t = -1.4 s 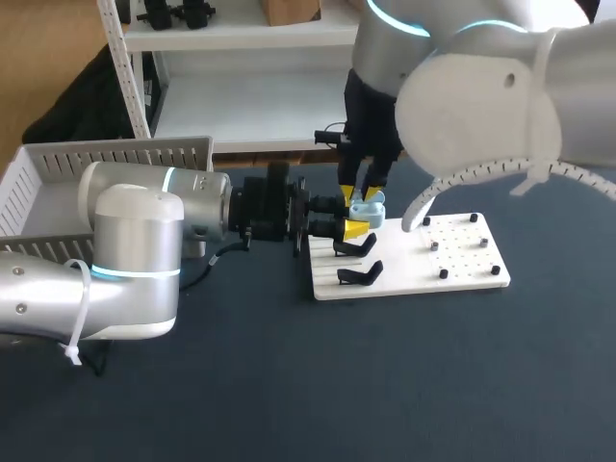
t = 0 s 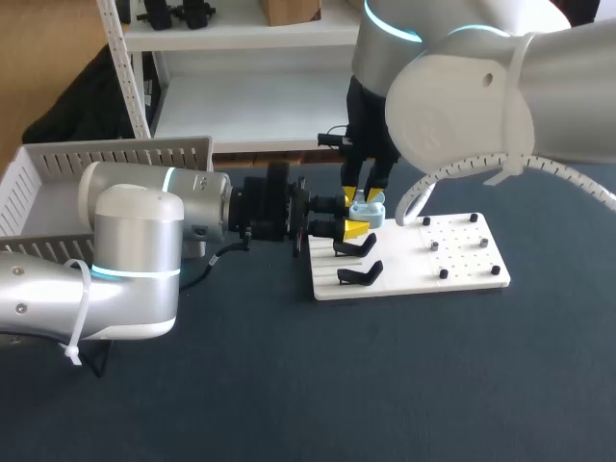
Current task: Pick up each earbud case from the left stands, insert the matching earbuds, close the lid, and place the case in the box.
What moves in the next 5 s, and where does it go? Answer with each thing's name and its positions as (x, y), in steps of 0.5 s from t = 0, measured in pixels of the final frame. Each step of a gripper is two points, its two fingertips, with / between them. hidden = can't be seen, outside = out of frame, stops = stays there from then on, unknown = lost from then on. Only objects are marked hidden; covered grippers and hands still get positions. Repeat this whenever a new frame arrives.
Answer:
robot's right gripper: (355, 197)/(366, 198) (355, 197)/(366, 198) (355, 198)/(366, 199) (355, 197)/(366, 197) (356, 202)/(367, 202) (355, 203)/(366, 204) (355, 203)/(366, 204) (355, 203)/(366, 204) (356, 204)/(367, 204) (349, 194)/(375, 195) (363, 168)/(420, 180)

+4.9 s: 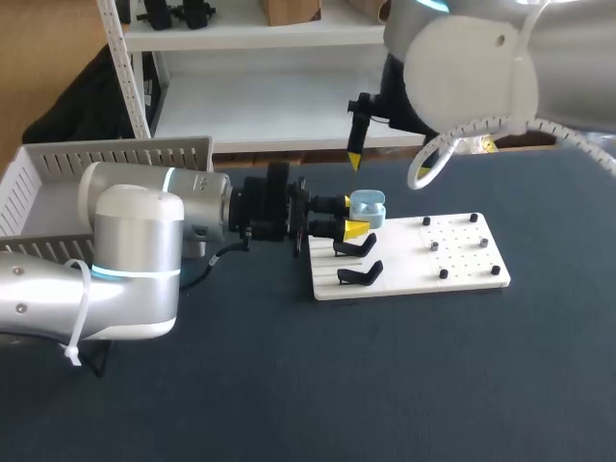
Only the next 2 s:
light blue earbud case: (368, 210) (368, 210) (348, 199) (315, 181) (282, 162)
robot's left gripper: (368, 213)/(368, 225) (368, 213)/(368, 225) (368, 213)/(368, 225) (366, 213)/(367, 224) (294, 166)/(296, 178)
robot's right gripper: (362, 167)/(413, 177) (371, 184)/(428, 194) (379, 198)/(439, 205) (377, 161)/(437, 174) (408, 152)/(466, 175)

